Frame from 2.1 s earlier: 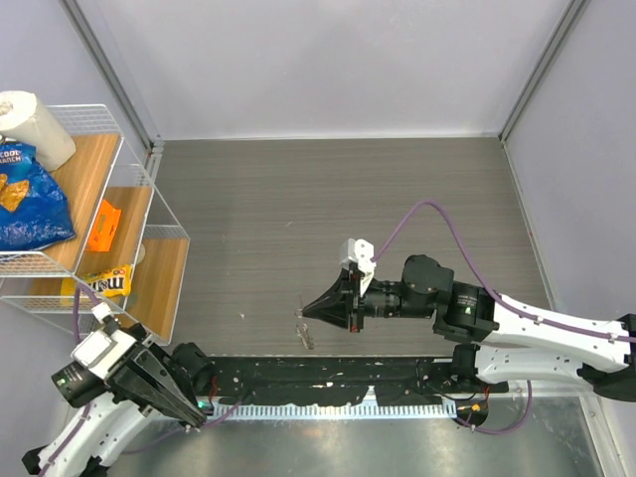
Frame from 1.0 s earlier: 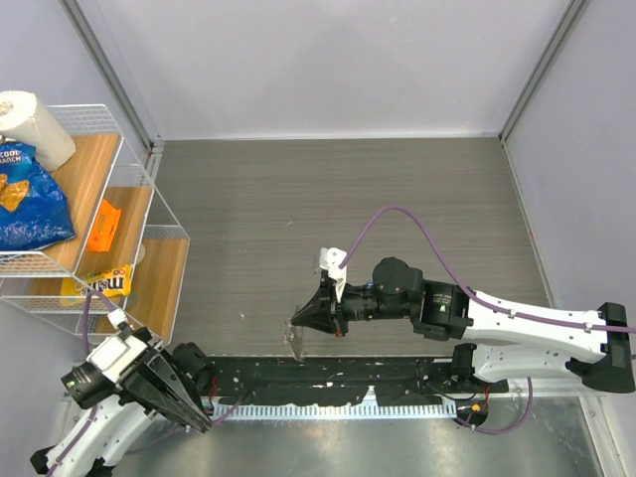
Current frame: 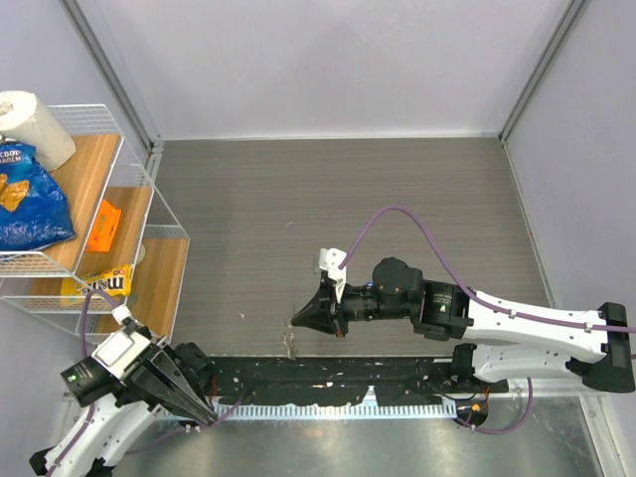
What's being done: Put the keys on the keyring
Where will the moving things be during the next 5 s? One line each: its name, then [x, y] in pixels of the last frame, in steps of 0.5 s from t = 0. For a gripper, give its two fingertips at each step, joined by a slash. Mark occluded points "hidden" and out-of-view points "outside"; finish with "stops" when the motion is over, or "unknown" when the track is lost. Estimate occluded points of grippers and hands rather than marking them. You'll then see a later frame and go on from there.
metal keyring plate with small rings: [291, 334] [292, 335] [292, 335] [299, 333] [307, 332] [306, 331] [289, 317] [282, 310] [280, 308] stops
robot's left gripper: [212, 418]/[212, 418] [216, 413]/[214, 415] [218, 411]/[217, 412] [225, 400]/[223, 404] [244, 346]/[237, 364] [274, 288]/[271, 302] [279, 282]/[275, 294] [276, 283]/[273, 294] [274, 287]/[271, 296] [273, 285]/[271, 293] [272, 281]/[269, 289]
robot's right gripper: [293, 321]/[293, 320] [293, 321]/[293, 320] [293, 322]/[293, 321] [297, 323]/[297, 322] [319, 319]/[319, 317] [309, 315]/[309, 314] [292, 299]/[292, 298] [287, 287]/[287, 286] [282, 280]/[282, 279] stops

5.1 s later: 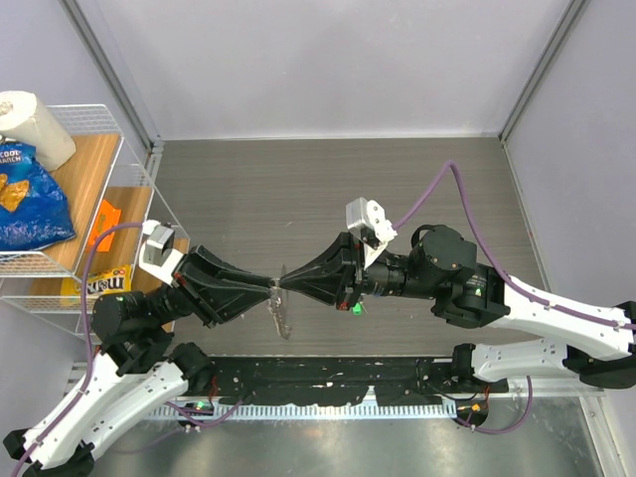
robot's left gripper: [272, 281]/[269, 289] [273, 280]/[270, 288] [272, 282]/[271, 284] [273, 284]/[273, 284] [281, 282]/[281, 282] [282, 274]/[282, 274] [283, 277]/[283, 277] [285, 279]/[285, 279] [283, 281]/[283, 281] stops
robot's right gripper: [280, 281]/[280, 280] [276, 281]/[276, 280] [275, 283]/[275, 282] [277, 285]/[278, 282] [301, 295]/[302, 272] [333, 278]/[345, 267] [344, 300]/[356, 292] [344, 302]/[358, 297] [340, 296]/[354, 292] [333, 296]/[343, 294] [326, 301]/[336, 297]

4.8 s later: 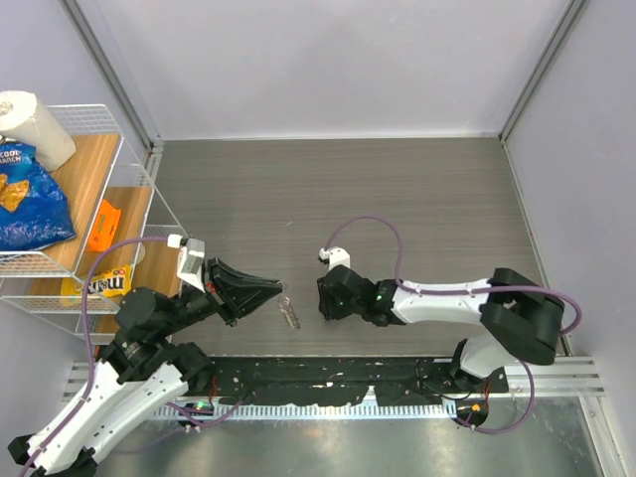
robot's left gripper: [281, 284]/[281, 284] [282, 284]/[282, 284] [284, 284]/[284, 284] [285, 283]/[285, 283] [285, 283]/[285, 283] [284, 283]/[284, 283] [285, 284]/[285, 284] [286, 284]/[286, 284] [287, 284]/[287, 284] [287, 285]/[287, 285] [291, 293]/[291, 293]
robot's right gripper: [322, 307]/[331, 303] [332, 307]/[340, 303] [332, 317]/[341, 311] [331, 313]/[336, 310] [323, 313]/[331, 308] [326, 312]/[334, 307] [328, 311]/[337, 306] [330, 312]/[337, 308] [335, 308]/[337, 307] [339, 300]/[340, 299] [335, 305]/[335, 304]

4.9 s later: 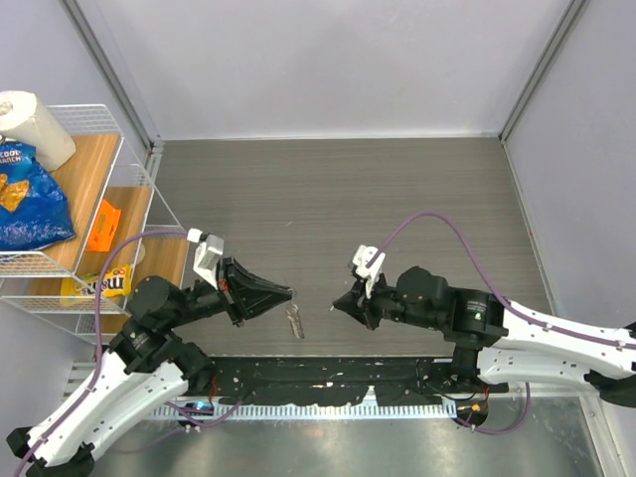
key with green tag: [334, 309] [329, 326] [313, 324] [301, 320] [300, 323] [298, 324] stops
robot's left gripper: [291, 292]/[291, 292] [295, 302]/[295, 302] [296, 305]/[296, 305] [295, 306]/[295, 306] [293, 307]/[293, 307] [292, 305]/[292, 305] [291, 306]/[291, 306] [289, 307]/[289, 307] [287, 307]/[287, 307] stops
robot's right gripper: [335, 303]/[336, 303] [331, 320]/[331, 319] [313, 318]/[313, 317] [299, 307]/[299, 306] [298, 309]/[298, 308] [301, 316]/[301, 315] [298, 307]/[298, 306] [296, 306]/[296, 306] [295, 306]/[295, 305] [295, 306]/[295, 305] [297, 313]/[299, 302]

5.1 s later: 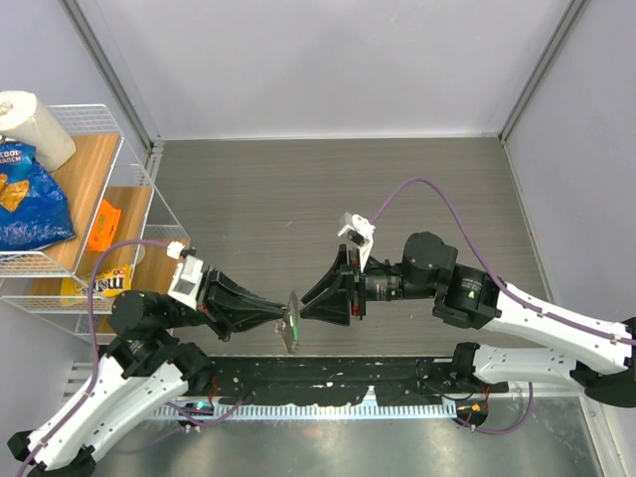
metal keyring plate with small rings: [290, 322] [288, 320] [286, 318] [286, 318] [285, 318] [286, 321] [292, 340] stops
key with green tag: [293, 325] [291, 319] [289, 313] [288, 312] [289, 315] [291, 317] [300, 333] [302, 339] stops
robot's left gripper: [284, 310]/[284, 310] [283, 305]/[283, 305] [282, 301]/[282, 301] [280, 303]/[280, 303] [280, 302]/[280, 302] [282, 303]/[282, 304] [282, 312]/[280, 326] [289, 318]/[286, 331] [291, 320]/[289, 330] stops
robot's right gripper: [301, 311]/[302, 299] [305, 312]/[304, 293] [295, 318]/[294, 297] [291, 308]/[291, 292] [284, 307]/[284, 303] [287, 309]/[287, 308] [297, 328]/[296, 326] [298, 335]/[298, 334] [288, 329]/[288, 328] stops

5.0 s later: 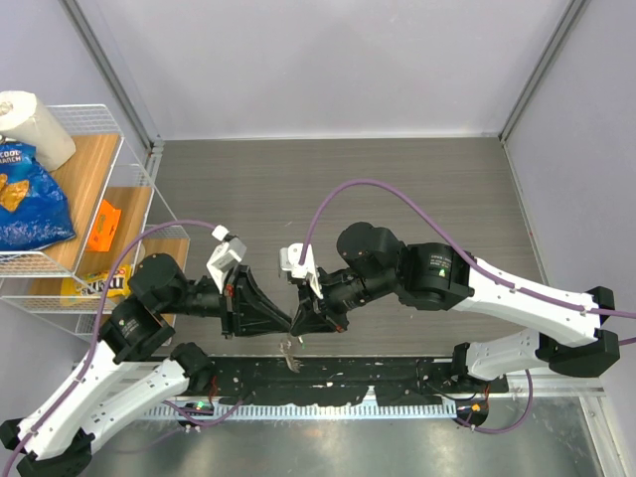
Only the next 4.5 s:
metal keyring plate with small rings: [290, 345] [289, 344] [291, 337] [290, 330] [291, 329] [292, 325] [289, 321] stops
key with green tag: [299, 339] [300, 337] [300, 329] [300, 313] [301, 316] [301, 317] [296, 314] stops
robot's left gripper: [291, 323]/[290, 325] [291, 325]/[291, 325] [291, 319]/[291, 319] [289, 310]/[289, 310] [289, 307]/[289, 307] [289, 305]/[289, 305] [287, 303]/[287, 303] [283, 300]/[283, 300] stops
robot's right gripper: [292, 332]/[292, 330] [292, 331]/[292, 330] [299, 331]/[297, 319] [302, 321]/[302, 308] [299, 308]/[300, 297] [297, 308]/[298, 300] [297, 306]/[297, 305] [298, 316]/[299, 315] [308, 308]/[309, 297] [297, 313]/[298, 300]

